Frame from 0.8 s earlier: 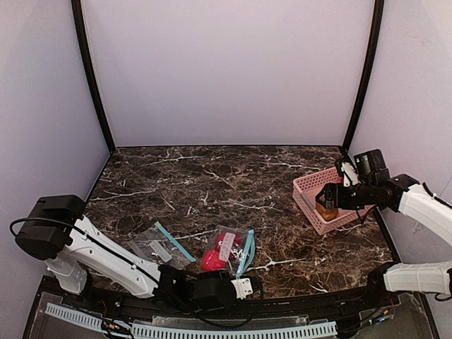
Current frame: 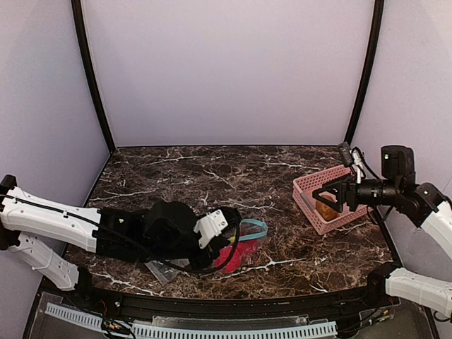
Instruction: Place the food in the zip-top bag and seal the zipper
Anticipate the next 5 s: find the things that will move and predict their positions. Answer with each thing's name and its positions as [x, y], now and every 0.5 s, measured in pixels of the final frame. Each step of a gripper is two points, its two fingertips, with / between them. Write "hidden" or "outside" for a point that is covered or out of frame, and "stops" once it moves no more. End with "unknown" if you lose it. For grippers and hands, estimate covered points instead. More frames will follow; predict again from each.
clear zip-top bag with red food: [240, 246] [246, 262] [253, 278] [251, 277] [251, 272] [244, 261] [230, 252] [227, 250] [223, 251] [220, 255] [220, 256]
red round fruit: [227, 258] [231, 273] [235, 287] [233, 284] [231, 276] [224, 263] [213, 253] [210, 252] [206, 253] [205, 256] [205, 257]
red round fruit: [244, 247] [252, 264] [261, 281] [259, 280] [259, 278] [253, 269] [241, 261] [236, 258] [230, 259] [227, 264] [227, 266]
left gripper: [230, 239]/[232, 242] [233, 248]/[234, 251] [237, 258]/[236, 260] [237, 255]/[235, 258] [233, 247]/[232, 250] [219, 234]/[217, 237] [201, 223]/[200, 226] [196, 225]/[195, 228] [199, 223]/[195, 228] [156, 192]/[154, 196] [112, 177]/[110, 191]
right gripper: [314, 192]/[314, 196] [282, 216]/[283, 225] [250, 240]/[252, 253] [241, 250]/[242, 258] [240, 250]/[241, 254] [246, 248]/[247, 251] [255, 248]/[256, 252] [257, 248]/[257, 252] [261, 240]/[265, 244] [298, 195]/[300, 200] [327, 184]/[332, 200]

